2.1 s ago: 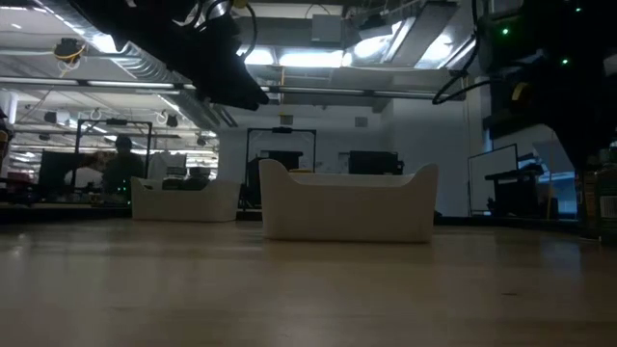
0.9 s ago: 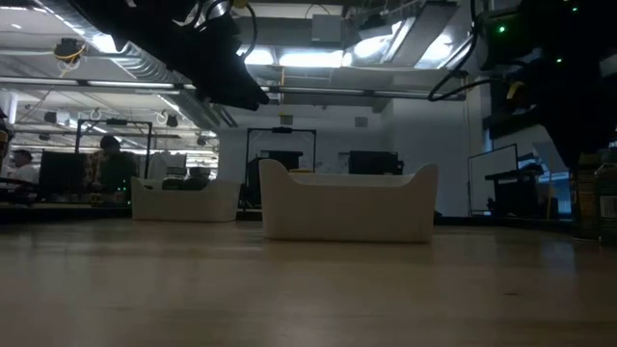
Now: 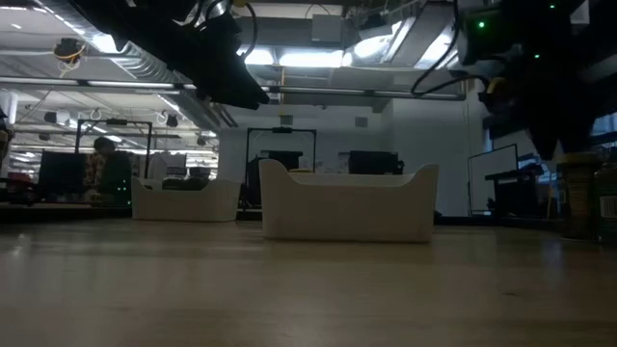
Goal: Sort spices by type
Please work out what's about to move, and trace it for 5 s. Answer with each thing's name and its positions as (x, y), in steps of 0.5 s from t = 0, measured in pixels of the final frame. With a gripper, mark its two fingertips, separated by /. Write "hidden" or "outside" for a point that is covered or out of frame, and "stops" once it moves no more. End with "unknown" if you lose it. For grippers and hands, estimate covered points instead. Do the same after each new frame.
yellow-lidded spice jar: (579, 197) (576, 197) (576, 196) (578, 195) (542, 172) (476, 139) (409, 117) (371, 108) (371, 107) (385, 121) (394, 141)
robot's left gripper: (259, 107)/(268, 102) (259, 107)/(268, 103) (259, 108)/(268, 103) (259, 108)/(268, 103) (259, 108)/(268, 103) (261, 104)/(271, 98) (296, 83)/(297, 78) (318, 91)/(318, 91) (344, 117)/(344, 117) (335, 108)/(335, 108) (304, 94)/(304, 94)
robot's right gripper: (552, 161)/(580, 162) (540, 163)/(570, 163) (557, 179)/(590, 179) (571, 190)/(596, 189) (550, 176)/(565, 177) (465, 118)/(477, 128) (406, 103)/(411, 114) (373, 91)/(378, 104) (365, 84)/(370, 97) (372, 87)/(376, 101) (383, 119)/(386, 128)

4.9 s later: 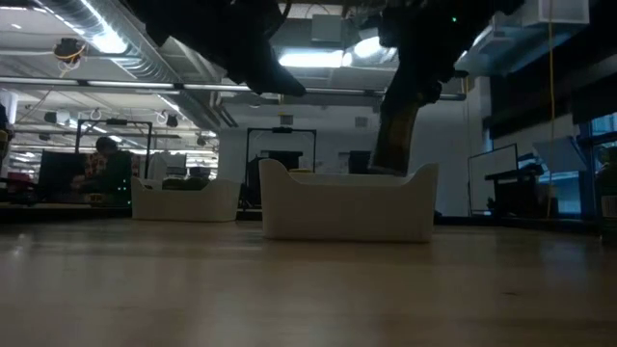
yellow-lidded spice jar: (395, 133) (389, 174) (388, 187) stops
robot's right gripper: (386, 115)/(389, 125) (376, 162)/(379, 165) (375, 176)/(379, 175) (383, 150)/(387, 152) (415, 119)/(410, 124) (487, 87)/(474, 96) (599, 104)/(574, 110) outside outside/(612, 152) outside outside

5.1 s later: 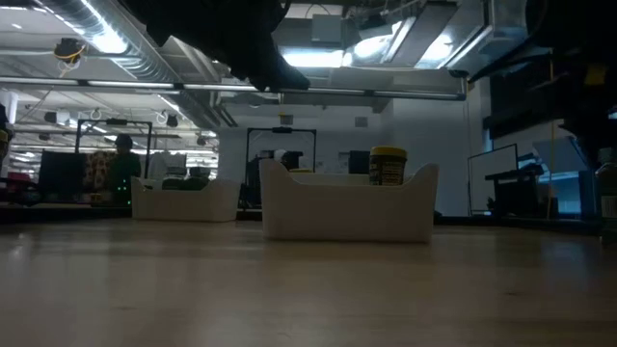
dark green spice bottle: (615, 198) (615, 197) (583, 161) (512, 110) (431, 66) (407, 97) (419, 164) (412, 184) (408, 185) (404, 185) (403, 185)
robot's left gripper: (308, 87)/(308, 87) (308, 87)/(308, 87) (308, 88)/(308, 87) (308, 87)/(308, 87) (308, 87)/(308, 86) (304, 86)/(304, 85) (302, 88)/(302, 88) (302, 88)/(302, 88) (302, 88)/(302, 88) (332, 41)/(332, 41) (367, 28)/(370, 12)
robot's right gripper: outside outside outside/(591, 162) (510, 81)/(502, 87) (431, 45)/(428, 54) (421, 78)/(405, 94) (426, 157)/(409, 164) (420, 158)/(400, 165) (444, 102)/(421, 121) (498, 68)/(473, 84) (487, 81)/(469, 87)

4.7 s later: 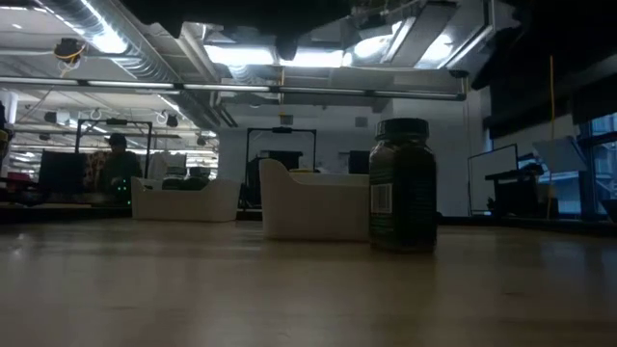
dark green spice bottle: (403, 185) (403, 185) (403, 185) (403, 185) (403, 185) (402, 184) (402, 184) (392, 156) (358, 112) (309, 73) (267, 91)
robot's left gripper: (351, 9)/(351, 8) (385, 45)/(394, 16) (406, 43)/(416, 5) (409, 116)/(420, 90) (408, 142)/(423, 119) (412, 160)/(431, 139) (415, 153)/(427, 139) (410, 124)/(421, 105) (372, 78)/(381, 62) (321, 43)/(330, 31) (272, 70)/(283, 67)
robot's right gripper: (498, 80)/(479, 89) (477, 72)/(461, 75) (456, 18)/(443, 25) (451, 8)/(441, 16) (452, 11)/(441, 19) (452, 14)/(442, 21) (453, 16)/(442, 23) stops

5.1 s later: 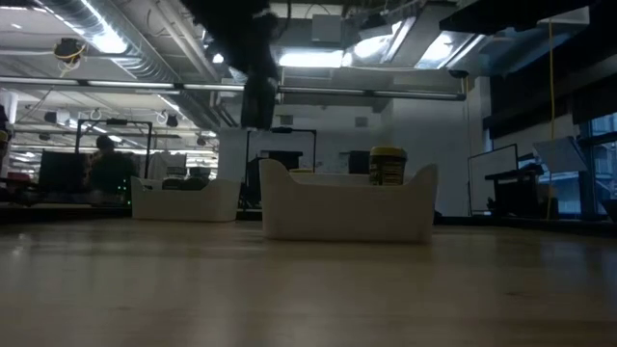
dark green spice bottle: (259, 97) (234, 134) (226, 155) (218, 176) (221, 188) stops
robot's left gripper: (266, 81)/(277, 80) (238, 119)/(250, 122) (232, 135)/(245, 137) (221, 151)/(235, 152) (224, 163)/(238, 163) (221, 177)/(236, 177) (220, 176)/(238, 177) (238, 150)/(254, 152) (275, 121)/(290, 120) (301, 106)/(317, 103) (306, 143)/(322, 144)

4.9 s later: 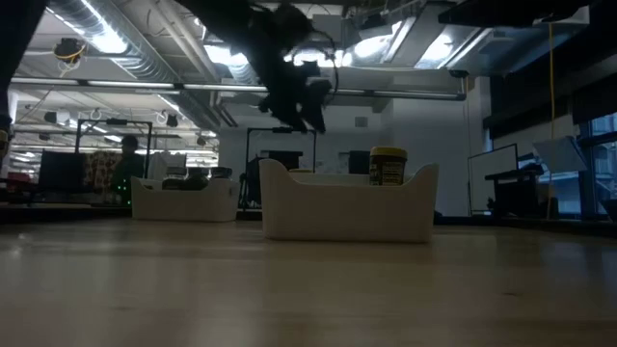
robot's left gripper: (308, 133)/(324, 133) (303, 152)/(320, 153) (300, 168)/(317, 170) (299, 171)/(315, 174) (306, 153)/(323, 155) (303, 155)/(322, 157) (301, 157)/(325, 160) (291, 173)/(316, 177) (291, 189)/(316, 194) (294, 189)/(311, 193) (300, 189)/(313, 192)

